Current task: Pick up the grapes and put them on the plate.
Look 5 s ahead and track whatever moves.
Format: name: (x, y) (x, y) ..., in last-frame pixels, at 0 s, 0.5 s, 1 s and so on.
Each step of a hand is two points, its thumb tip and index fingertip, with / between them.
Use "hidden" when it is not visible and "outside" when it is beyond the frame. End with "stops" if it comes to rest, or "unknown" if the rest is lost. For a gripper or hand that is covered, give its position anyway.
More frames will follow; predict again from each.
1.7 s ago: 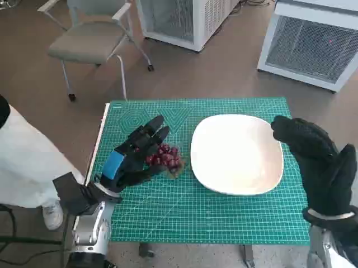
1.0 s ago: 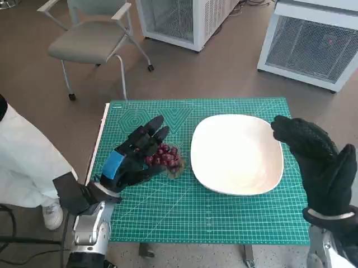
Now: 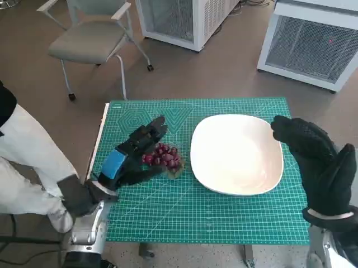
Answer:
left black-gloved robot hand: (163, 169)/(166, 127) (158, 175)/(166, 133) (156, 179)/(167, 138) (160, 174)/(170, 136) (165, 169)/(173, 135) (165, 165)/(174, 135) (166, 164)/(173, 138) (165, 163)/(172, 139) stops

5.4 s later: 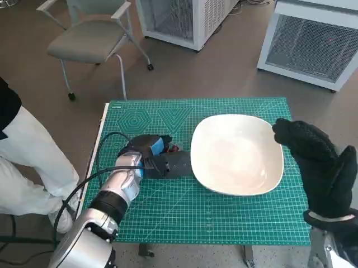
bunch of red grapes: (165, 157) (164, 154) (164, 147) (163, 139) (178, 134) (196, 130) (214, 126) (228, 129) (243, 133) (240, 141) (234, 151)
left black-gloved robot hand: (163, 161)/(171, 141) (164, 153)/(172, 138) (163, 148)/(174, 131) (161, 144)/(176, 123) (175, 138)/(193, 118) (193, 132)/(213, 113) (211, 126)/(233, 109) (225, 128)/(249, 115) (239, 130)/(265, 121) (246, 135)/(273, 116) (251, 141)/(280, 110)
right black-gloved robot hand: (351, 148)/(279, 121) (351, 147)/(279, 121) (351, 147)/(278, 120) (350, 146)/(278, 120) (351, 146)/(278, 119) (351, 147)/(279, 119) (352, 147)/(279, 119) (354, 151)/(281, 122) (356, 155)/(284, 125) stops

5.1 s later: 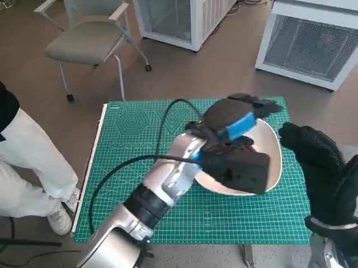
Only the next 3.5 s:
left black-gloved robot hand: (252, 142)/(281, 108) (236, 138)/(254, 98) (214, 135)/(222, 96) (190, 134)/(189, 97) (172, 149)/(172, 110) (167, 154)/(167, 114) (165, 159)/(166, 117) (165, 162)/(166, 120)
right black-gloved robot hand: (357, 157)/(285, 126) (356, 156)/(284, 126) (356, 153)/(284, 124) (356, 151)/(284, 122) (355, 149)/(283, 121) (355, 147)/(282, 120) (355, 144)/(281, 118) (355, 143)/(280, 116)

